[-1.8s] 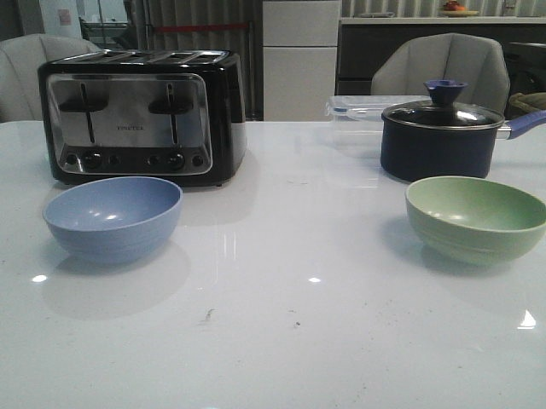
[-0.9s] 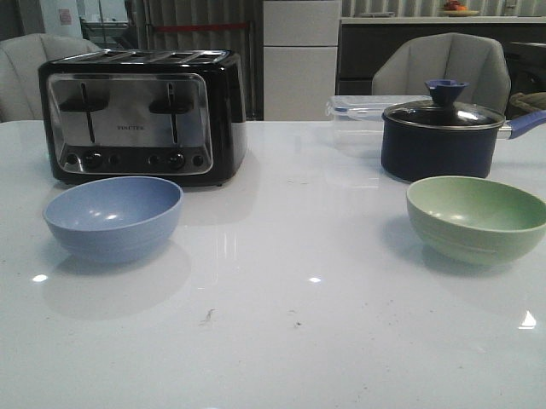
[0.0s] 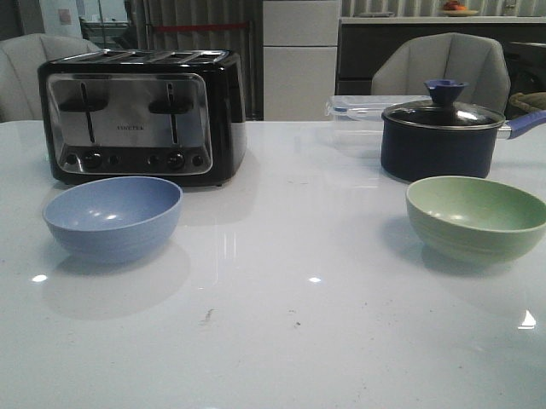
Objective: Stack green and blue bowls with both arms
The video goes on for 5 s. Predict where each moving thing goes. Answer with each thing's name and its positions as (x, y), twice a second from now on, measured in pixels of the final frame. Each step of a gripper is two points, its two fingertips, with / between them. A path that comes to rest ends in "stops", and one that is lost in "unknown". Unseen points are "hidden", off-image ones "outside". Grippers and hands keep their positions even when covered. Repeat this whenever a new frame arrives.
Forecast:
green bowl: (477, 220) (477, 220) (477, 220) (477, 220) (474, 217) (417, 200) (311, 222) (281, 253) stops
robot's left gripper: outside outside outside outside outside outside outside outside outside outside outside/(56, 199)
robot's right gripper: outside outside outside (531, 182)/outside (519, 223)/outside (487, 170)/(506, 169) (336, 218)/(352, 216) (318, 208)/(352, 204) (410, 102)/(449, 94) (534, 37)/outside (544, 48)/outside

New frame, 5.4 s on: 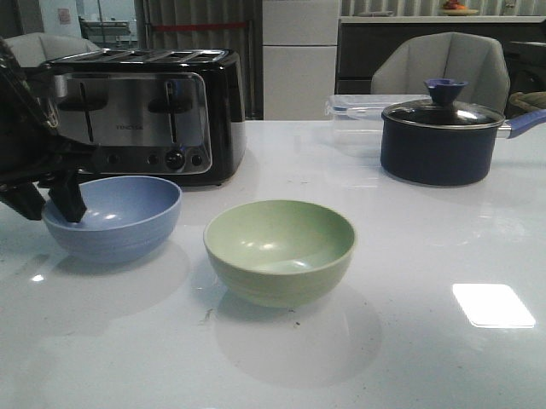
blue bowl: (113, 219) (109, 175) (188, 199) (266, 223) (280, 230) stops
robot's left gripper: (47, 222)/(79, 224) (58, 175)/(70, 176) (180, 139)/(192, 139) (227, 210)/(239, 211) (210, 198)/(248, 203) (95, 73)/(139, 76) outside outside outside outside outside
robot's right gripper: (544, 48)/outside (544, 48)/outside (544, 48)/outside (544, 49)/outside (544, 49)/outside (544, 49)/outside (544, 49)/outside outside stops

